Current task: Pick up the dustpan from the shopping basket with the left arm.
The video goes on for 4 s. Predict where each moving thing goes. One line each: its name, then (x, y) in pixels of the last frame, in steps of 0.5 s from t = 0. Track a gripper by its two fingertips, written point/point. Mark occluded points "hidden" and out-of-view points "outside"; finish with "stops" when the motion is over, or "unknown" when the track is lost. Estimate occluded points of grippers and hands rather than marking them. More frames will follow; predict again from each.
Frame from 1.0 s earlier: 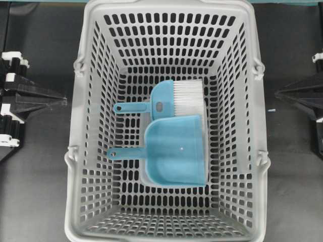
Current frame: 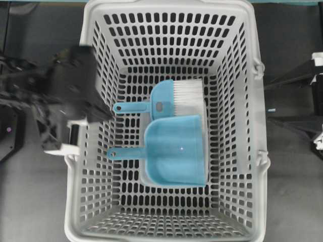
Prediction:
blue dustpan: (169, 151) (169, 151) (169, 151) (169, 152) (170, 151) (178, 136) (175, 129) (173, 122) (171, 117)
robot's left gripper: (114, 117)/(113, 120) (130, 122)/(129, 129) (137, 130)/(134, 169) (136, 136)/(133, 171) (141, 146)/(140, 161) (145, 126)/(144, 143) (136, 114)/(135, 132) stops
robot's right gripper: (277, 128)/(274, 86) (269, 129)/(267, 89) (270, 130)/(268, 90) (270, 130)/(268, 89) (271, 133)/(268, 91) (271, 133)/(268, 91) (273, 133)/(269, 91) stops

